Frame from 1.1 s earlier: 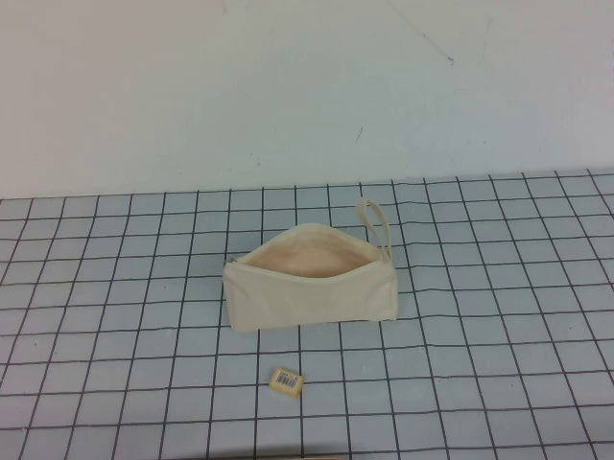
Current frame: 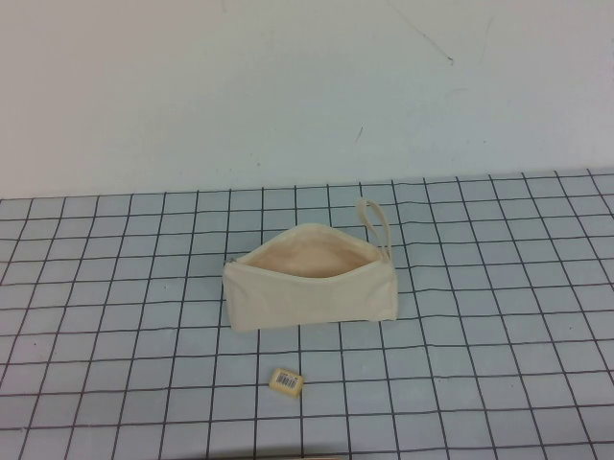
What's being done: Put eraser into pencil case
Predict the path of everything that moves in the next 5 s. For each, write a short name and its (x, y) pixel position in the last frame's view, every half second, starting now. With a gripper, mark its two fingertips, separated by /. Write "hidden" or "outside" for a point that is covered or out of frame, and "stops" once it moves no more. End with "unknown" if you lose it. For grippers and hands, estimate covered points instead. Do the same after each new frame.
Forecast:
robot's left gripper: outside outside (62, 326)/(62, 326) (242, 334)/(242, 334) (245, 377)/(284, 398) (265, 377)/(303, 397) (271, 382)/(293, 393) (278, 321)/(302, 335) (315, 201)/(339, 213) (287, 220)/(320, 236) (206, 34)/(207, 35)

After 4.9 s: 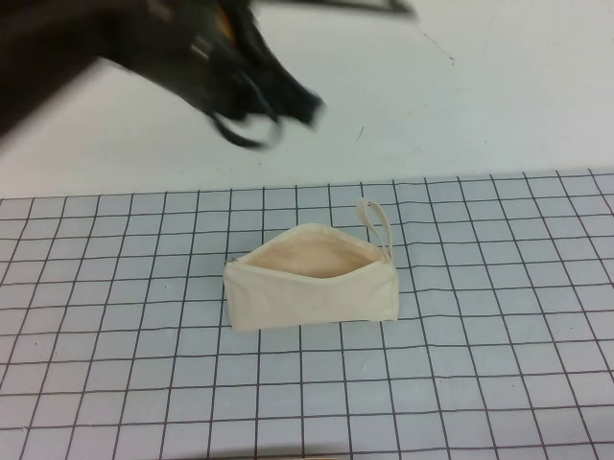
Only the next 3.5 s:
robot's left gripper: (252, 95)/(254, 96) outside outside (26, 410)/(26, 410) outside outside stops

